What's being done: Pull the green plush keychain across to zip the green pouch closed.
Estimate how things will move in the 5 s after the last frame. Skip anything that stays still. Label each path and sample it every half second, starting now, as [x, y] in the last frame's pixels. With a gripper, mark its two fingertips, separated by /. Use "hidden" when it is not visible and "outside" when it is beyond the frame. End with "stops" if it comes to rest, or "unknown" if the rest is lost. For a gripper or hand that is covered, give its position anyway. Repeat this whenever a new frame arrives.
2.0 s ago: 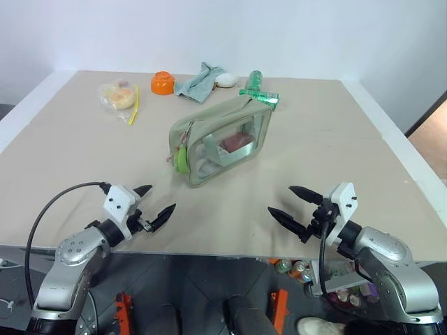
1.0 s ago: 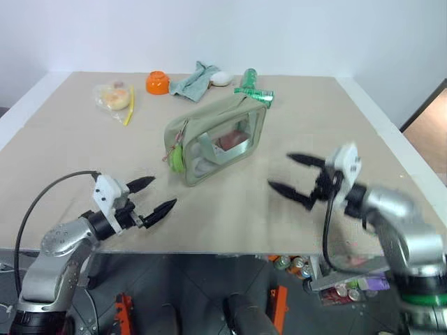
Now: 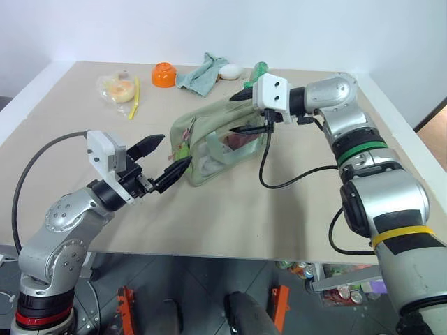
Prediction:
green zippered pouch: [221, 140] [223, 136] [234, 133] [249, 151] [256, 154] [256, 156] [259, 156] [254, 155] [251, 155] [245, 151] [240, 157]
green plush keychain: [182, 154] [180, 150] [192, 145] [193, 158] [196, 158] [195, 163] [197, 164] [192, 164] [189, 163] [180, 149] [175, 155]
left gripper: [165, 135]/[192, 157] [168, 133]/[195, 154] [167, 137]/[192, 156] [175, 132]/[198, 154] [188, 142]/[207, 167] [201, 140]/[217, 172] [206, 140]/[220, 176] [209, 140]/[221, 177] [207, 137]/[220, 173] [194, 121]/[212, 154] [168, 105]/[193, 132]
right gripper: [229, 99]/[229, 130] [236, 112]/[234, 119] [254, 110]/[251, 118] [261, 130]/[258, 137] [268, 136]/[265, 144] [263, 138]/[259, 149] [304, 110]/[289, 129] [316, 120]/[299, 139] [309, 131]/[294, 147] [303, 137]/[295, 142] [297, 147]/[291, 154]

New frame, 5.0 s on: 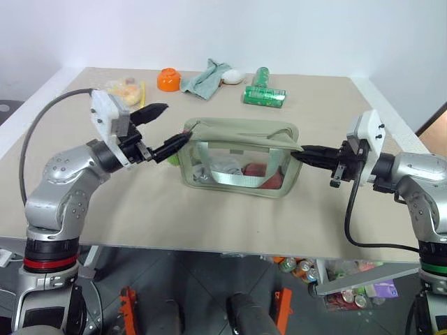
green plush keychain: [175, 155] [176, 151] [177, 151] [173, 148] [177, 147] [213, 110] [219, 116] stops
left gripper: [168, 105]/[193, 132] [162, 141]/[185, 150] [159, 146]/[181, 151] [161, 147]/[175, 151] [172, 147]/[175, 148] [203, 107]/[206, 110] [211, 121]/[219, 135] [205, 124]/[217, 143] [199, 130]/[209, 143] [193, 137]/[201, 144] [195, 140]/[199, 144]
right gripper: [297, 147]/[291, 154] [298, 149]/[292, 156] [299, 150]/[293, 157] [299, 150]/[293, 158] [300, 151]/[293, 158] [300, 150]/[294, 158] [301, 151]/[295, 158] [301, 150]/[294, 158] [300, 149]/[294, 157] [300, 148]/[293, 156] [301, 146]/[290, 164]

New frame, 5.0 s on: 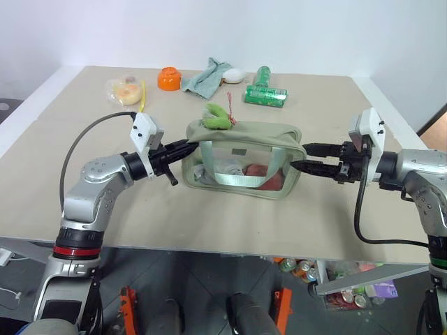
green zippered pouch: [243, 159] [245, 159] [247, 159] [247, 159] [248, 159] [250, 159] [256, 159] [244, 149] [245, 155] stops
green plush keychain: [217, 117] [217, 118] [217, 118] [216, 118] [229, 115] [257, 106] [277, 97] [323, 95] [335, 144] [312, 167] [297, 182]
left gripper: [195, 140]/[199, 144] [196, 141]/[200, 144] [198, 140]/[203, 144] [199, 140]/[203, 144] [199, 139]/[204, 143] [202, 137]/[207, 141] [209, 137]/[213, 140] [193, 135]/[198, 138] [196, 136]/[200, 140] [198, 135]/[203, 140] [185, 133]/[197, 144]
right gripper: [301, 146]/[290, 164] [245, 94]/[237, 124] [220, 98]/[214, 125] [223, 108]/[218, 126] [238, 113]/[234, 121] [269, 107]/[264, 116] [291, 100]/[286, 109] [335, 98]/[330, 105] [344, 149]/[339, 154] [322, 164]/[314, 172] [340, 155]/[315, 174]

